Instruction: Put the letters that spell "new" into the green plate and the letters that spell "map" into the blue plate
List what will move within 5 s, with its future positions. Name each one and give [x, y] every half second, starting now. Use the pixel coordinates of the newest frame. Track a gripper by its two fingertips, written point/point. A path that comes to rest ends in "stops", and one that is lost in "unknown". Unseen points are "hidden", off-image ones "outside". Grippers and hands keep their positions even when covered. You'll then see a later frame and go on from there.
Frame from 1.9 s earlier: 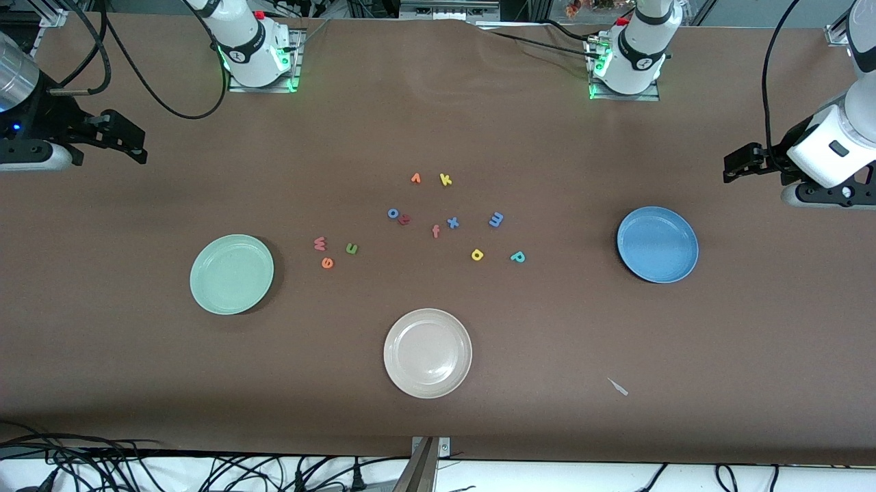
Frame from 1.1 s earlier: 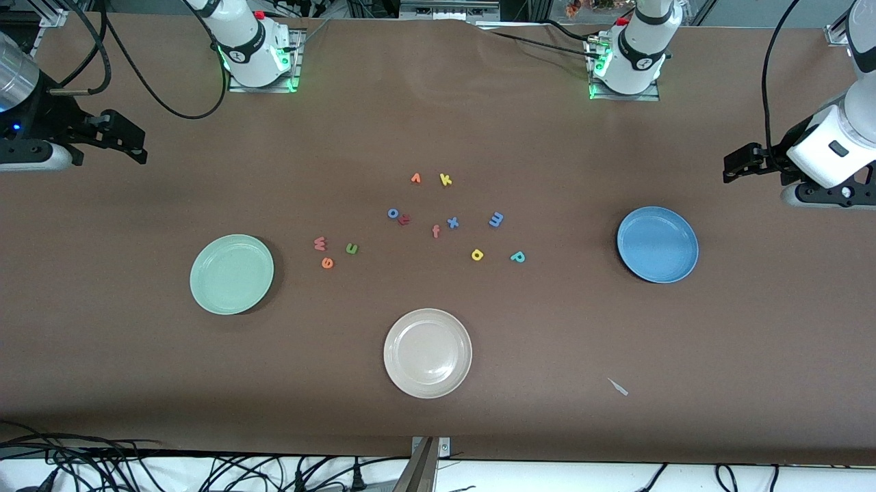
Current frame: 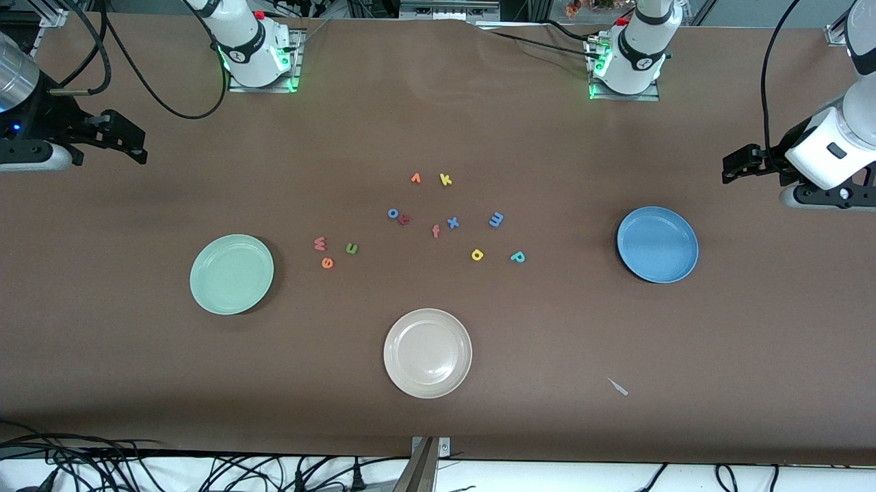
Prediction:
robot's left gripper: [725, 178]/[778, 180] [725, 178]/[778, 180] [725, 178]/[778, 180] [725, 179]/[778, 181] [722, 179]/[774, 181] [721, 179]/[774, 181] [718, 180]/[771, 183] [715, 183]/[767, 186] [666, 220]/[711, 226] [569, 251]/[610, 258] [514, 263]/[552, 269]
robot's right gripper: [85, 161]/[143, 159] [85, 161]/[143, 159] [80, 160]/[138, 159] [79, 161]/[138, 160] [83, 165]/[141, 164] [90, 169]/[147, 168] [93, 172]/[149, 171] [152, 188]/[203, 187] [210, 216]/[258, 216] [253, 232]/[294, 231] [283, 230]/[320, 227]

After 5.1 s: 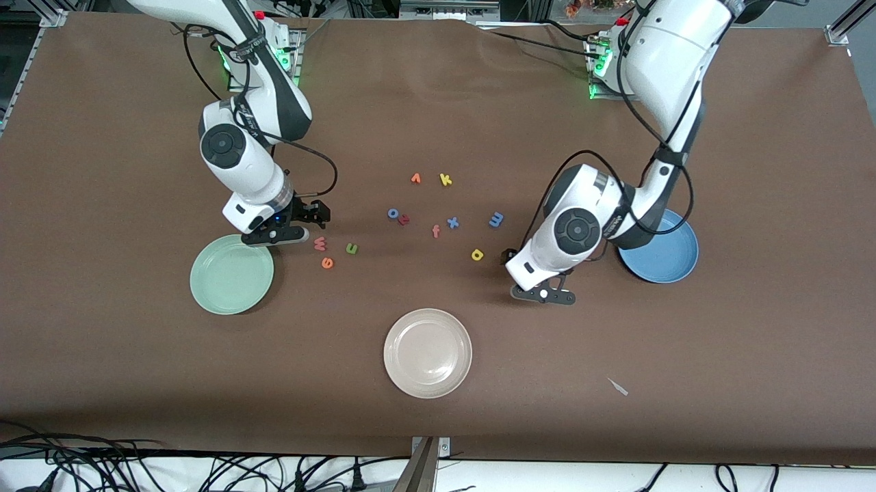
robot's left gripper: [511, 264]/[547, 269] [497, 251]/[530, 256] [501, 251]/[526, 255] [505, 252]/[521, 255] [513, 253]/[527, 255] [581, 248]/[595, 252] [645, 240]/[657, 248] [642, 230]/[665, 248] [568, 227]/[600, 244] [508, 217]/[542, 227] [484, 214]/[517, 221]
robot's right gripper: [284, 230]/[321, 226] [297, 243]/[331, 239] [307, 242]/[338, 238] [302, 245]/[332, 239] [306, 244]/[330, 241] [310, 247]/[326, 245] [311, 247]/[322, 246] [282, 256]/[293, 254] [218, 268]/[230, 265] [219, 269]/[241, 262] [257, 270]/[280, 265]

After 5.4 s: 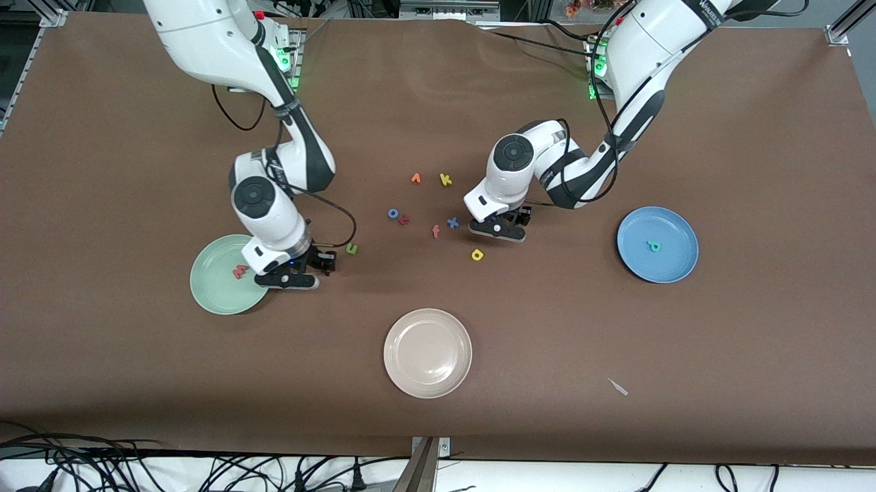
robot's left gripper: [483, 218]/[512, 224] [490, 220]/[500, 223] [531, 229]/[541, 231] [619, 239]/[629, 245] [642, 236]/[660, 249] [579, 241]/[615, 247] [502, 251]/[534, 238] [472, 263]/[498, 241] [468, 265]/[488, 242] [469, 264]/[485, 246] [472, 261]/[480, 252]
robot's right gripper: [302, 271]/[325, 272] [311, 274]/[334, 277] [311, 268]/[334, 272] [321, 265]/[337, 268] [322, 265]/[332, 267] [270, 267]/[282, 267] [242, 264]/[254, 264] [237, 264]/[259, 263] [265, 259]/[289, 259] [315, 249]/[338, 254] [333, 247]/[358, 254]

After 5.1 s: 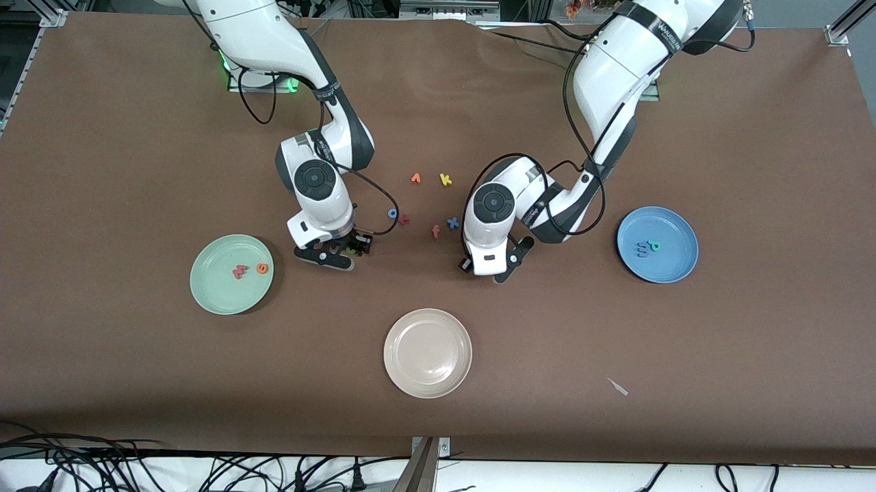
yellow letter a: hidden hidden [615, 239] [647, 240] [655, 252] stops
robot's left gripper: [473, 261]/[479, 253] [496, 254]/[504, 247] [587, 242]/[598, 240] [642, 240]/[653, 242] [658, 238]/[685, 249] [679, 245]/[718, 256] [728, 228]/[776, 233] [727, 182]/[782, 188] [736, 167]/[790, 174] stops
robot's right gripper: [335, 247]/[359, 253] [337, 247]/[361, 253] [345, 251]/[356, 254] [337, 252]/[347, 254] [259, 263]/[271, 263] [235, 255]/[250, 256] [228, 260]/[254, 259] [212, 249]/[248, 247] [186, 234]/[236, 228] [135, 211]/[190, 202] [116, 176]/[173, 166]

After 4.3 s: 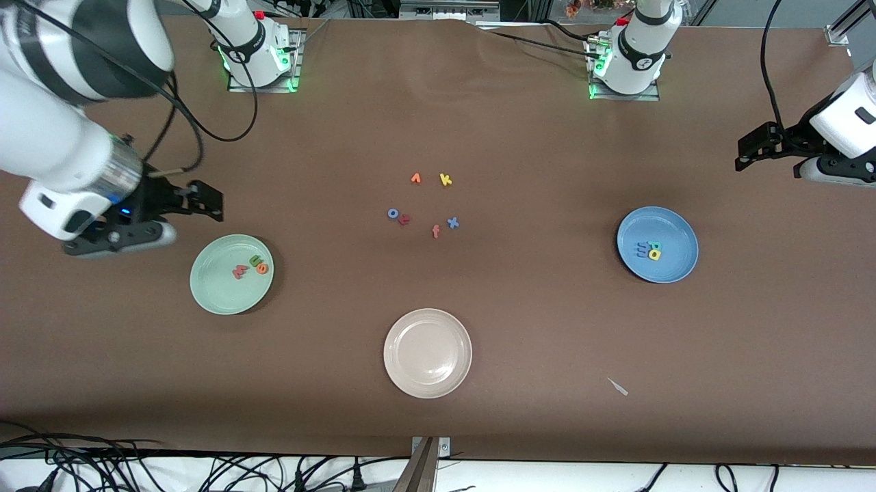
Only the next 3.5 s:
robot's right gripper: [165, 224]/[217, 216] [119, 181]/[176, 172] [113, 171]/[170, 161] [85, 147]/[143, 141] stops

